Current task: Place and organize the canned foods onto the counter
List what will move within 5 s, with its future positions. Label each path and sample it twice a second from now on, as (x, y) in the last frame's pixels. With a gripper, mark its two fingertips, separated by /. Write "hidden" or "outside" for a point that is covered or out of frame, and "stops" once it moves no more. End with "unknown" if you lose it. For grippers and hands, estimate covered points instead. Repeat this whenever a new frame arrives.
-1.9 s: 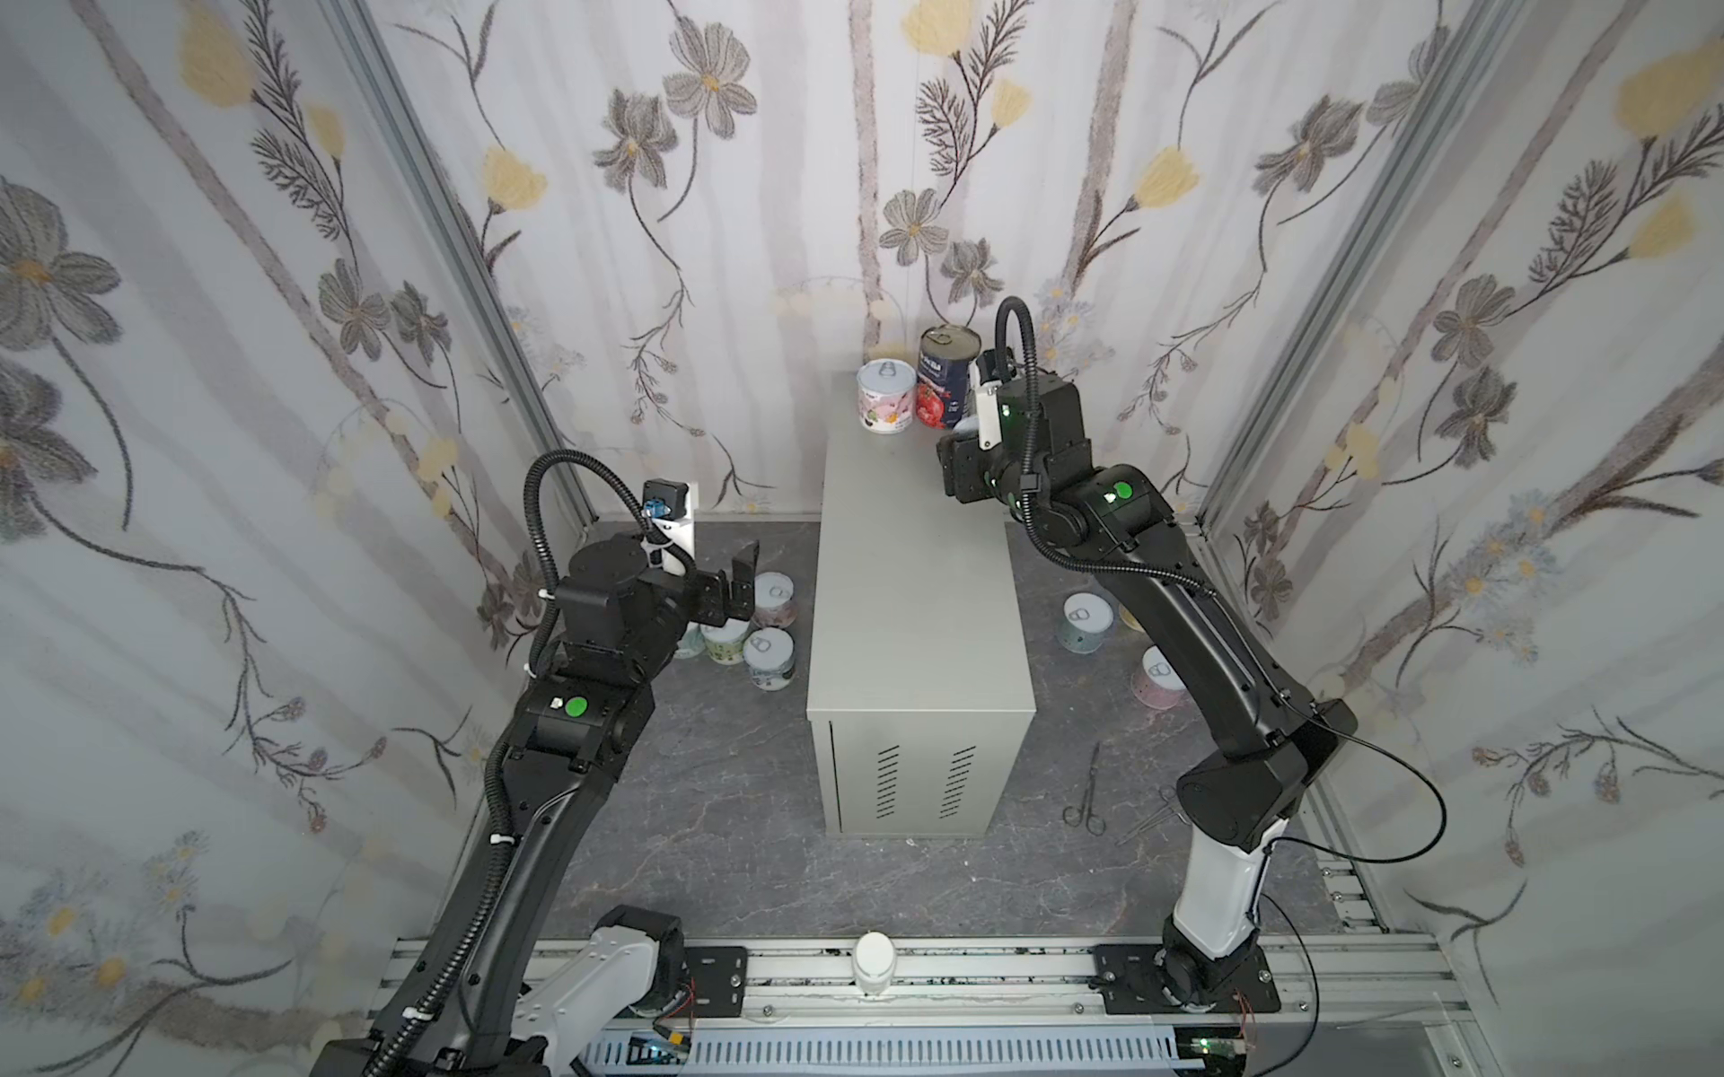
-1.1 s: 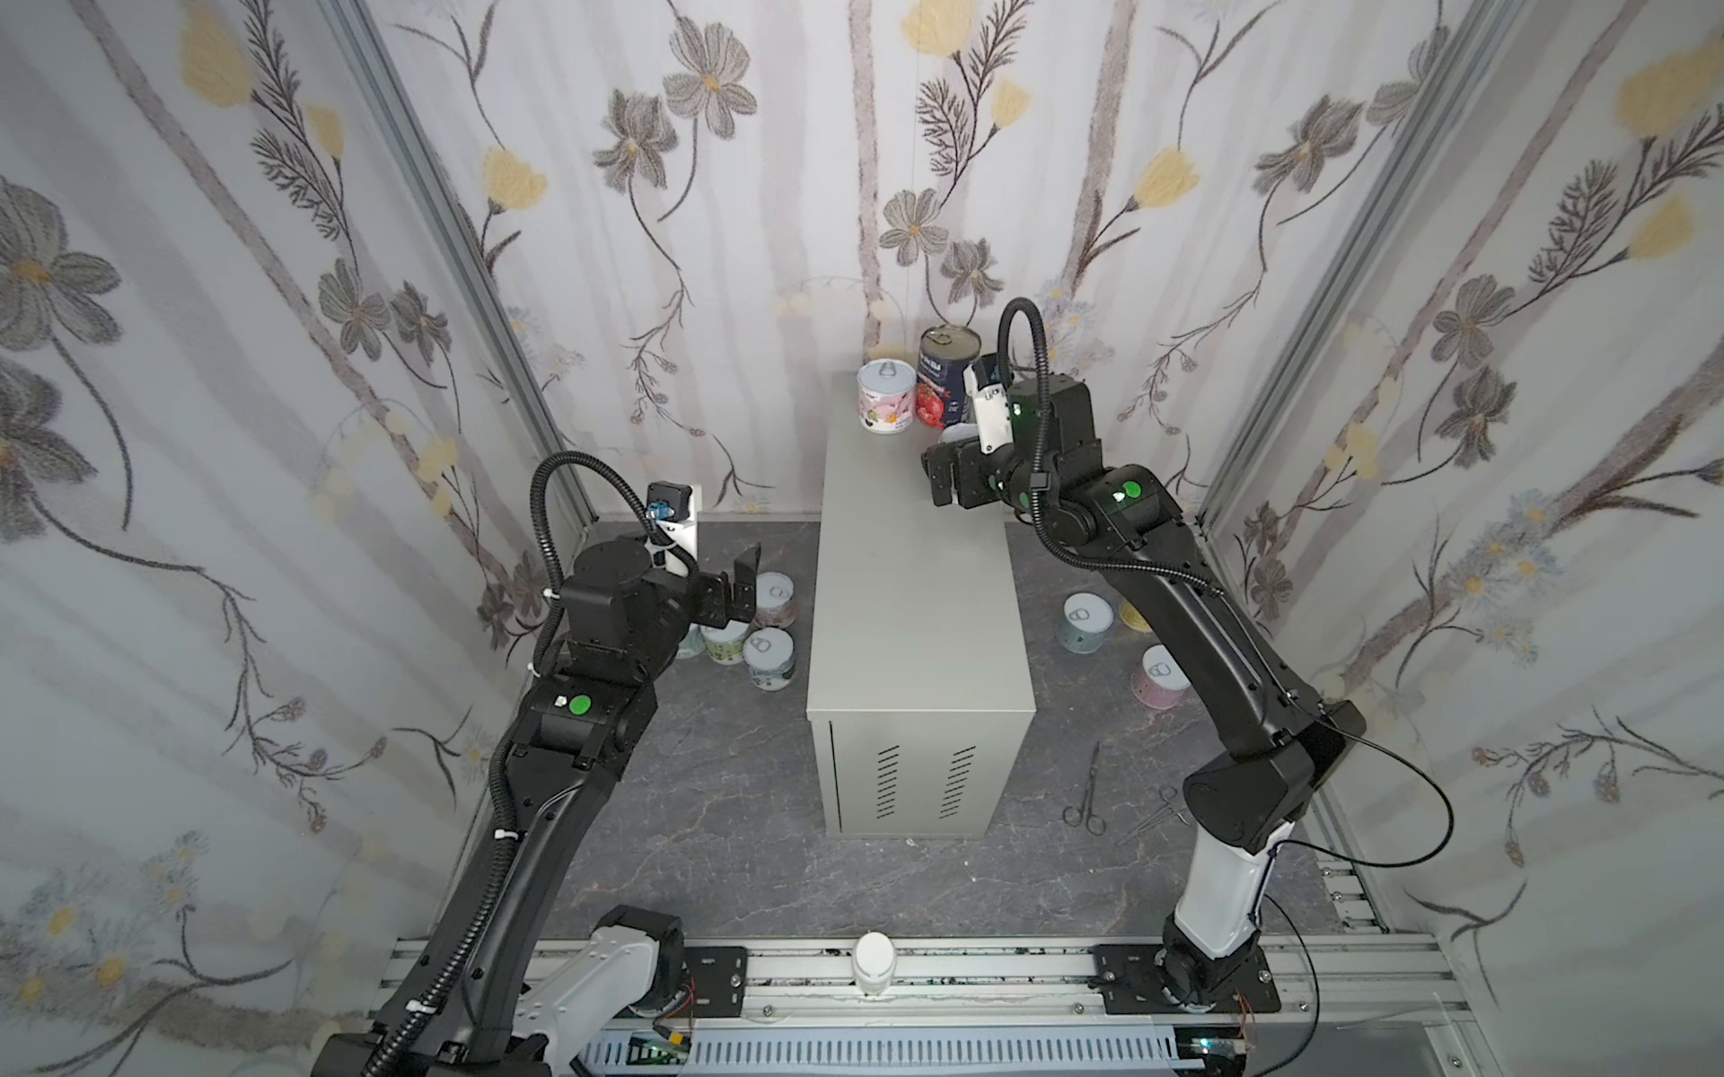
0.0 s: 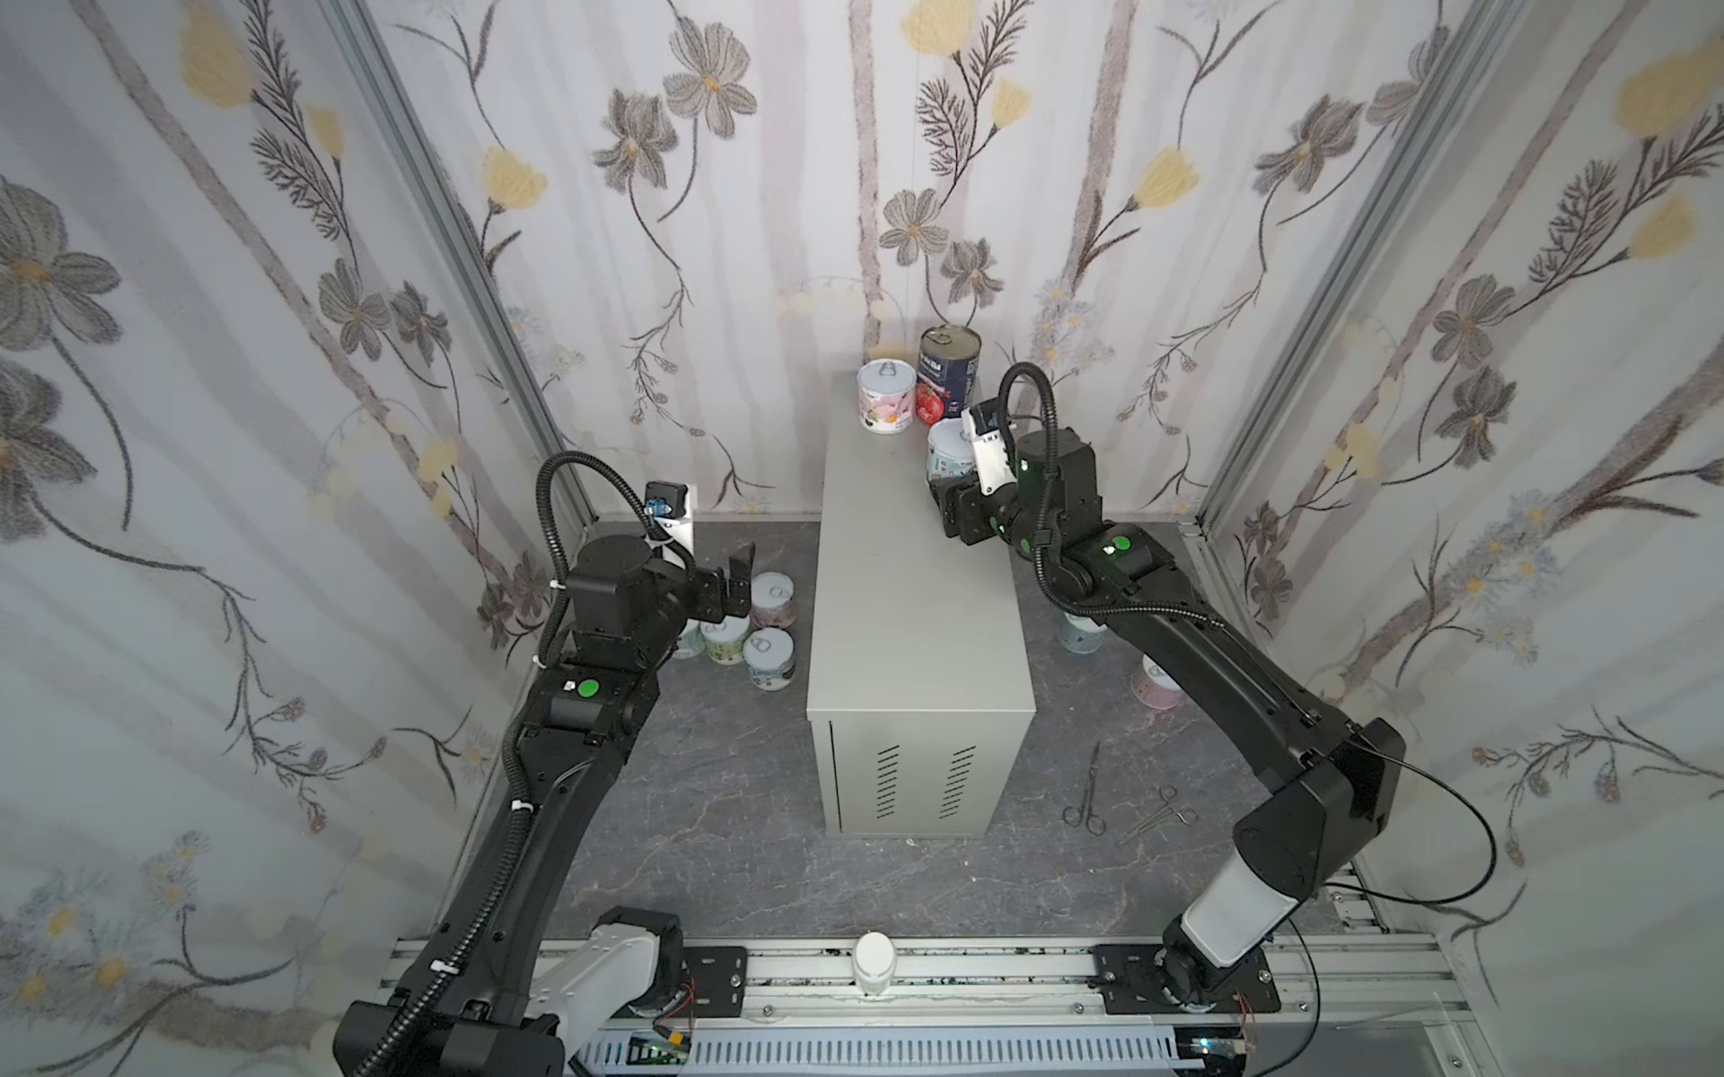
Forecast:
robot's right gripper: (934, 485)/(987, 466) (919, 459)/(968, 441) (928, 454)/(975, 438) (929, 453)/(977, 437) (916, 467)/(984, 442) (1010, 449)/(1076, 433) (1038, 379)/(1102, 374) (1006, 368)/(1064, 363) (986, 369)/(1041, 363) stops

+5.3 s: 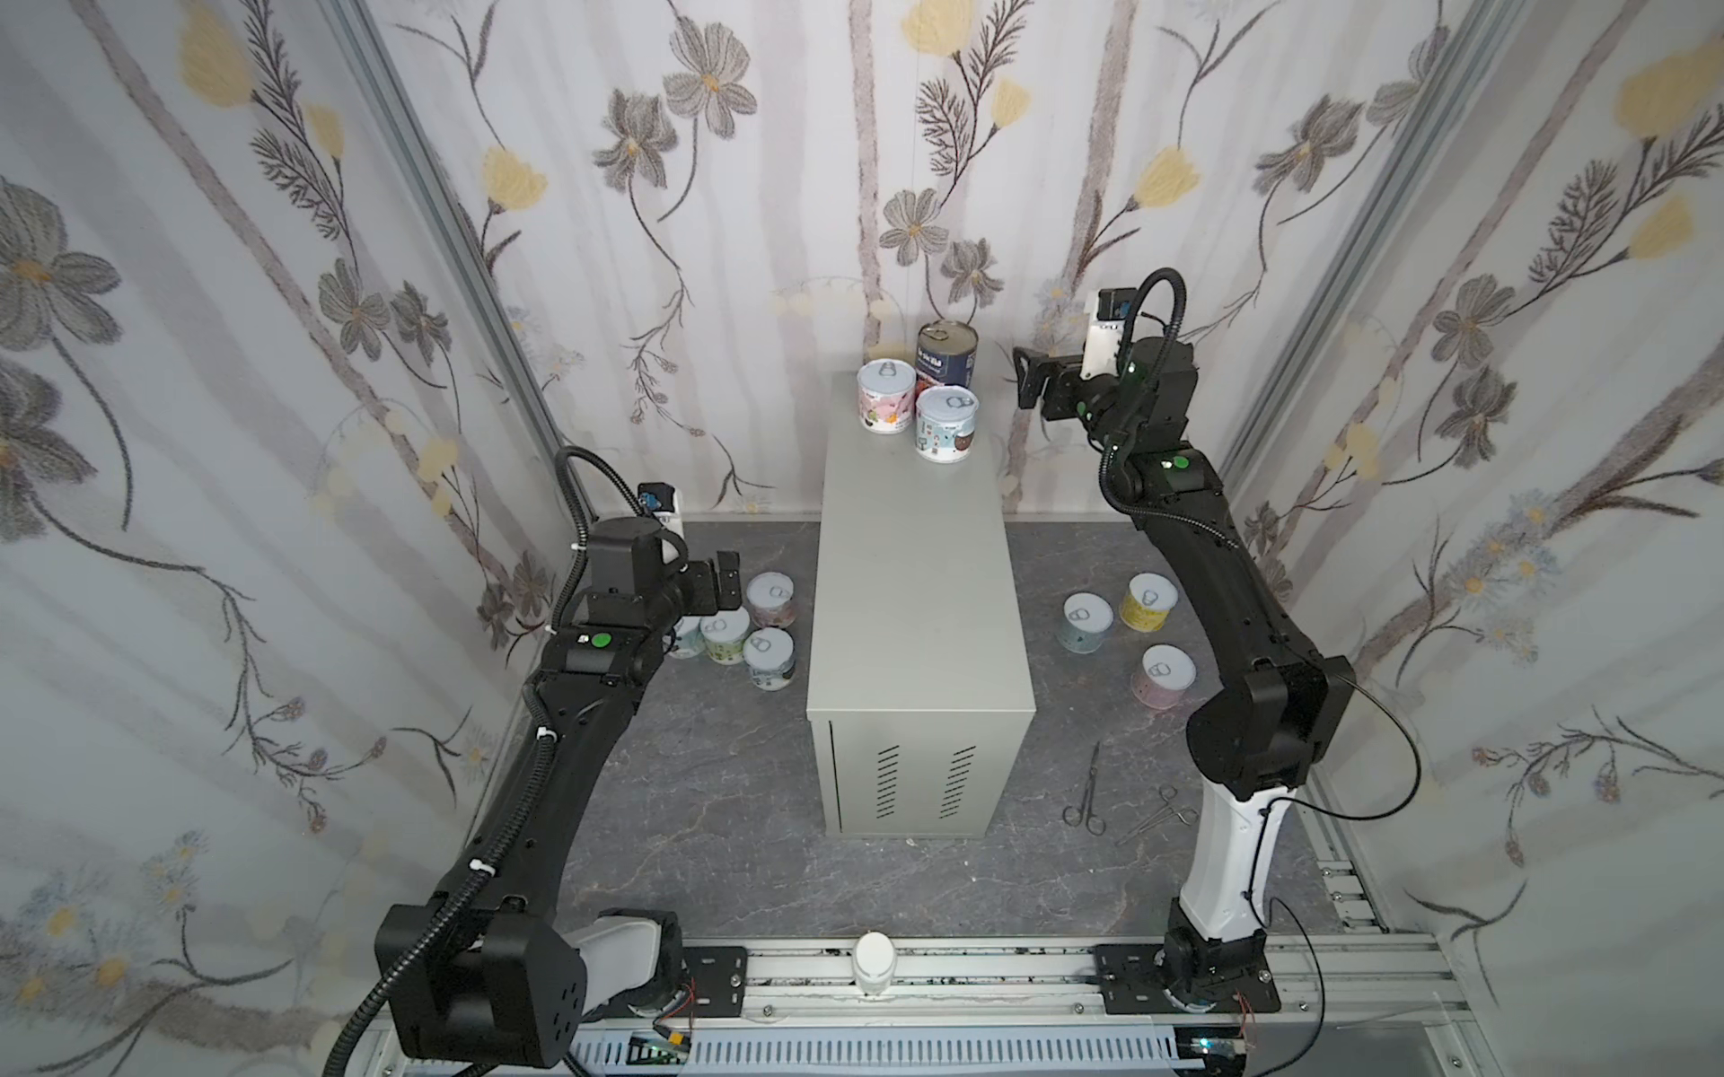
light blue and brown can: (768, 657) (768, 657) (768, 657) (771, 657) (766, 645) (755, 626) (747, 583) (741, 506) (806, 513) (853, 518) (869, 519)
robot's left gripper: (662, 558)/(737, 557) (708, 667)/(772, 647) (734, 678)/(792, 653) (744, 675)/(798, 655) (748, 663)/(786, 653) (733, 660)/(776, 651) (711, 575)/(761, 566) (719, 520)/(775, 517) (777, 521)/(834, 529) (836, 536)/(890, 552) (837, 519)/(903, 539)
robot's right gripper: (1015, 351)/(1082, 345) (1044, 415)/(1114, 411) (1041, 440)/(1107, 438) (1031, 441)/(1094, 439) (1029, 444)/(1092, 442) (1034, 447)/(1098, 445) (1048, 445)/(1115, 444) (1043, 466)/(1113, 457) (1015, 497)/(1088, 472) (989, 535)/(1060, 501) (991, 542)/(1063, 510)

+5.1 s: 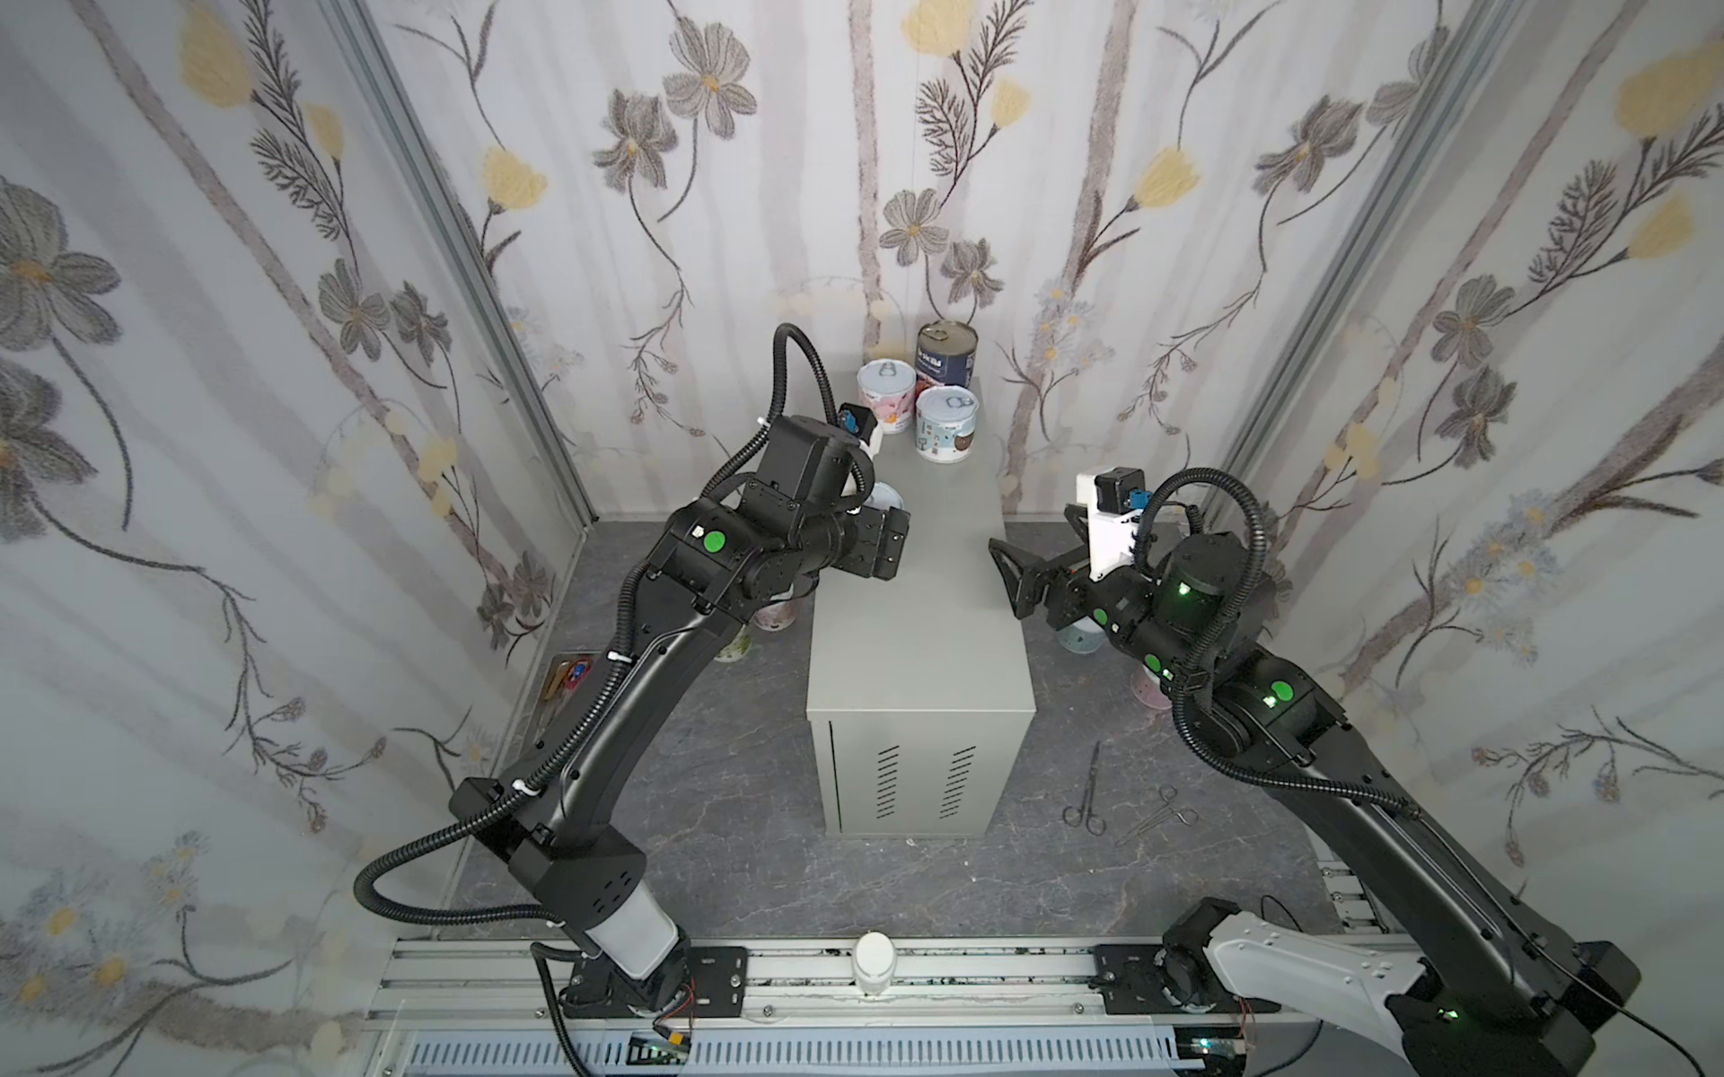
light blue and brown can: (873, 520) (861, 520) (861, 519) (870, 509) (872, 484) (874, 459) (882, 440) stops
robot's left gripper: (837, 512)/(907, 534) (813, 527)/(880, 547) (821, 546)/(880, 565) (833, 532)/(889, 550) (833, 501)/(889, 516) (838, 474)/(889, 486) (854, 451)/(902, 462) (855, 450)/(901, 460) (856, 448)/(902, 459) (858, 453)/(911, 467) (810, 430)/(874, 445)

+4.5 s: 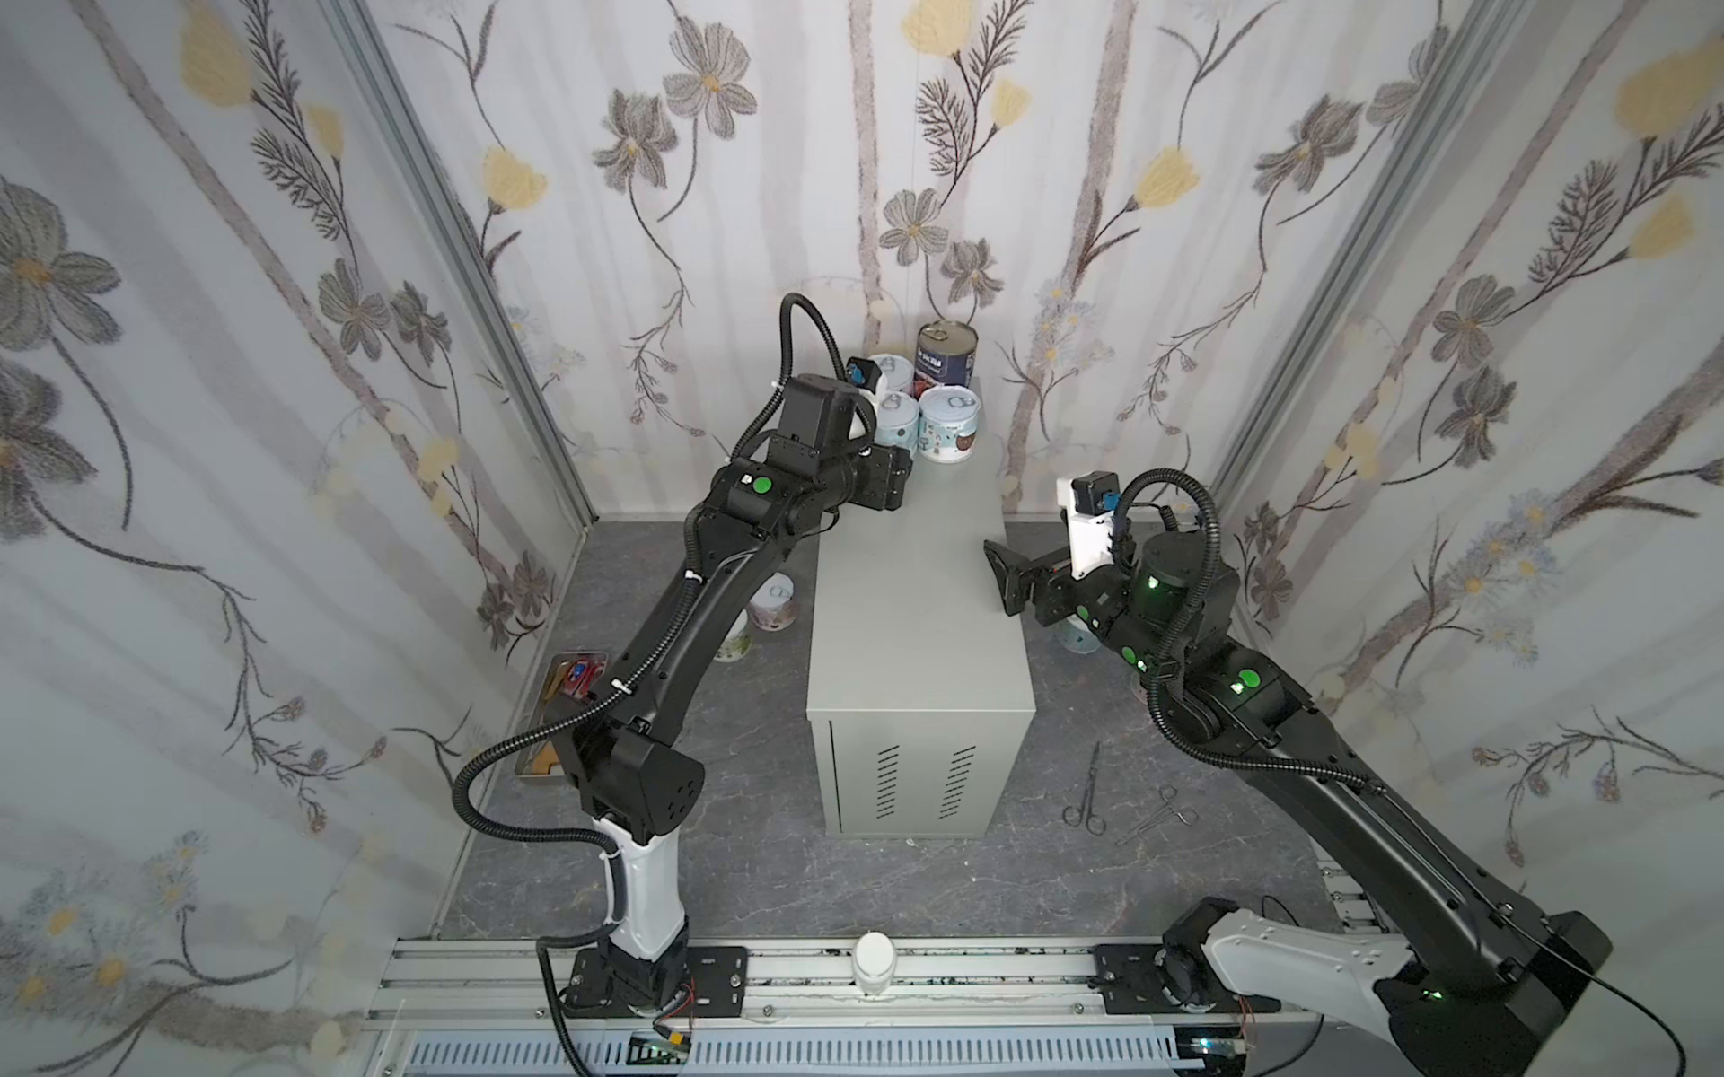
pink can: hidden hidden (1164, 676) (1164, 676) (1164, 676) (1164, 676) (1161, 678) (1163, 681) (1161, 640) (1090, 563) (1008, 482)
robot's left gripper: (858, 453)/(911, 467) (810, 430)/(874, 445) (685, 446)/(772, 458) (652, 455)/(749, 473) (663, 476)/(754, 495) (657, 481)/(748, 500) stops
robot's right gripper: (986, 545)/(1059, 514) (972, 532)/(1044, 499) (948, 510)/(1019, 475) (1113, 551)/(1193, 561) (1173, 639)/(1230, 687) (1145, 640)/(1197, 682) (1142, 655)/(1197, 692) (1144, 662)/(1187, 690) (1145, 632)/(1193, 654) (1105, 497)/(1166, 503) (989, 476)/(1048, 466)

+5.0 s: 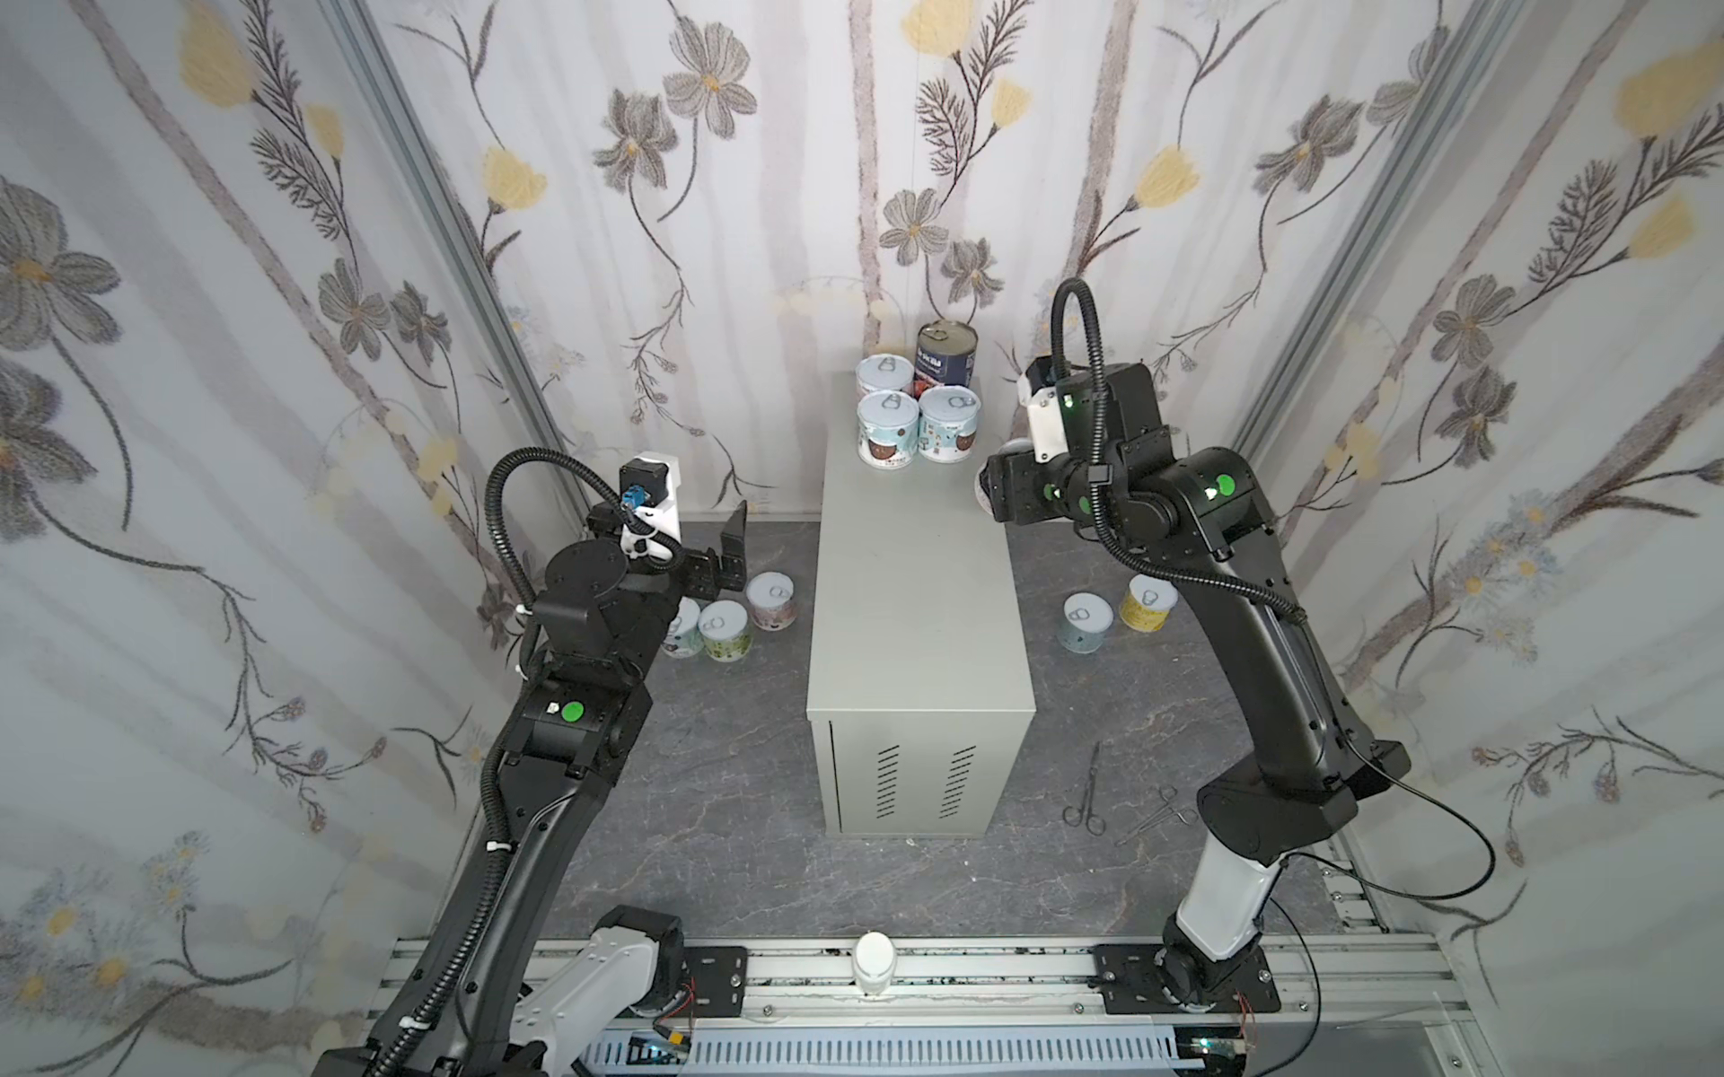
pink can: (1008, 482) (975, 486) (963, 491) (962, 495) (962, 493) (962, 491) (962, 487) (957, 469) (952, 457) stops
robot's right gripper: (989, 477)/(1048, 466) (948, 485)/(1002, 468) (934, 485)/(997, 463) (929, 482)/(997, 458) (948, 530)/(1020, 501) (957, 525)/(1019, 503) (945, 510)/(1002, 490) (938, 497)/(989, 480) (937, 484)/(986, 469) (931, 483)/(989, 465) (947, 499)/(1020, 477)

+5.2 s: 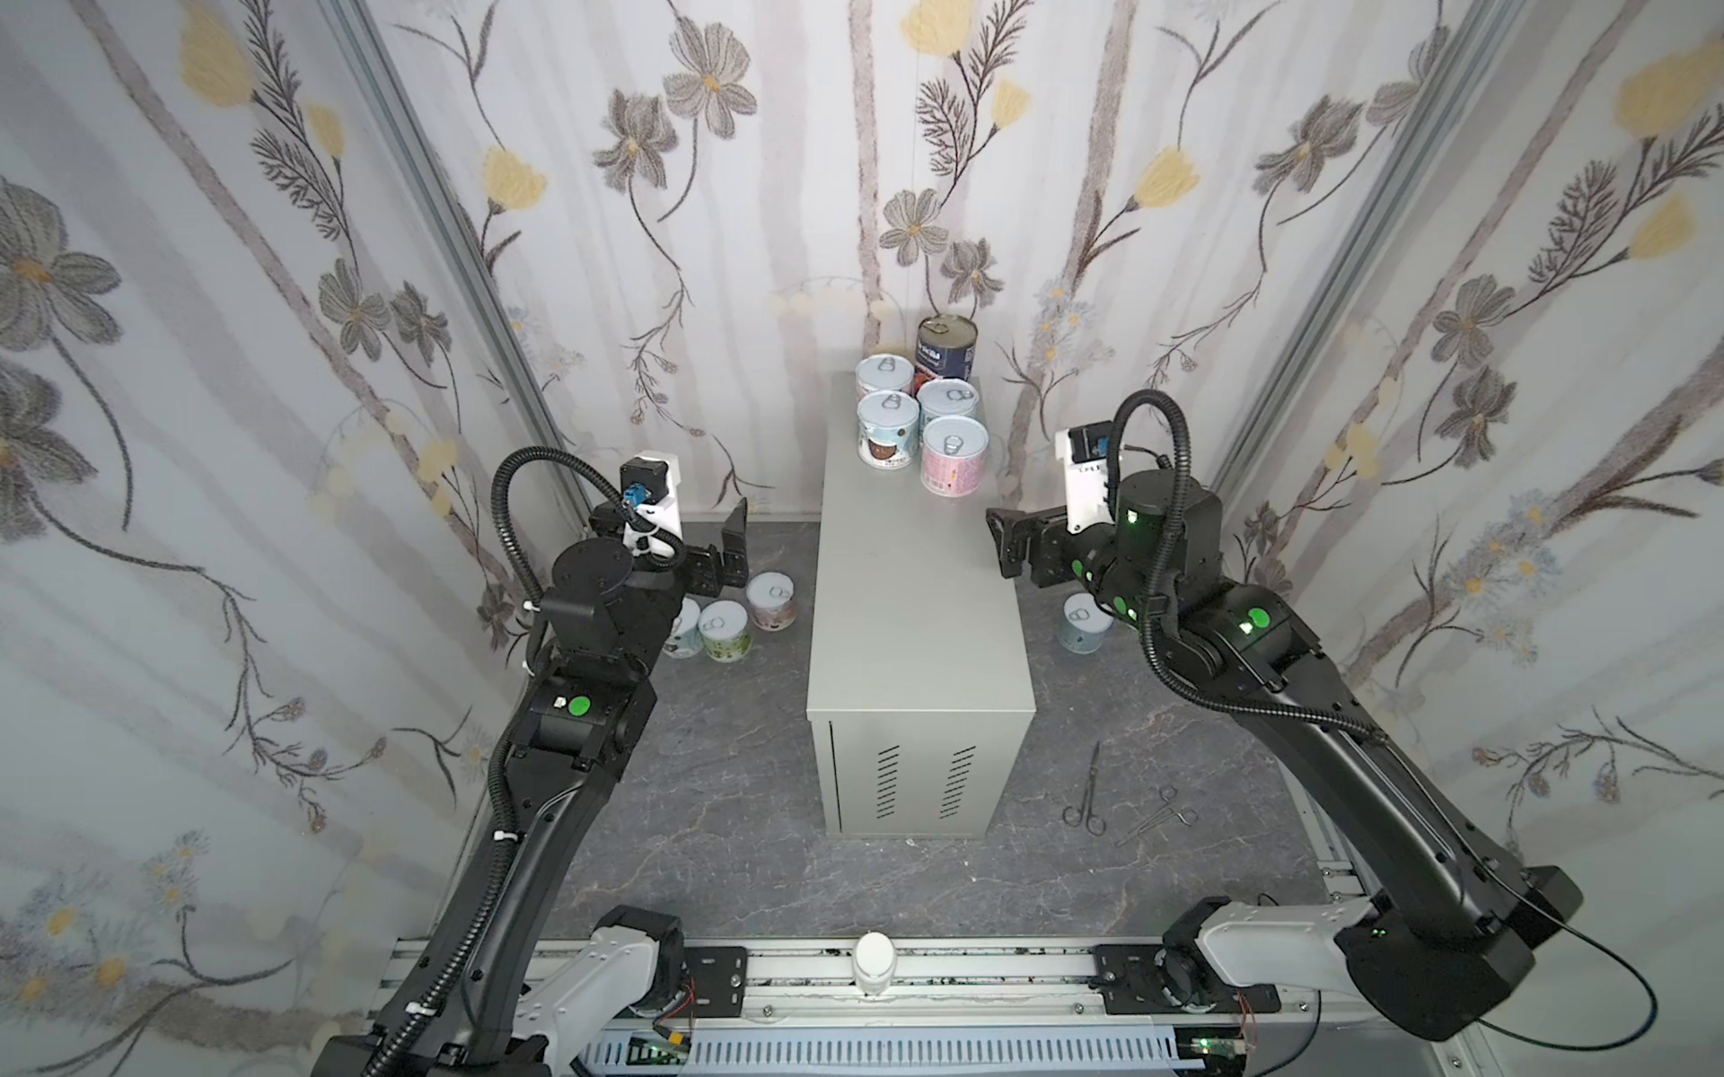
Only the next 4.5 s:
robot's left gripper: (650, 489)/(740, 503) (653, 520)/(734, 515) (677, 558)/(750, 548) (683, 619)/(750, 604) (652, 621)/(713, 604) (645, 604)/(703, 586) (643, 621)/(700, 604) (650, 654)/(700, 637) stops
robot's right gripper: (989, 512)/(1067, 494) (1048, 551)/(1127, 547) (1020, 477)/(1092, 462) (1015, 502)/(1084, 485) (1013, 534)/(1081, 519) (999, 562)/(1061, 549) (996, 552)/(1057, 541) (990, 539)/(1051, 528) stops

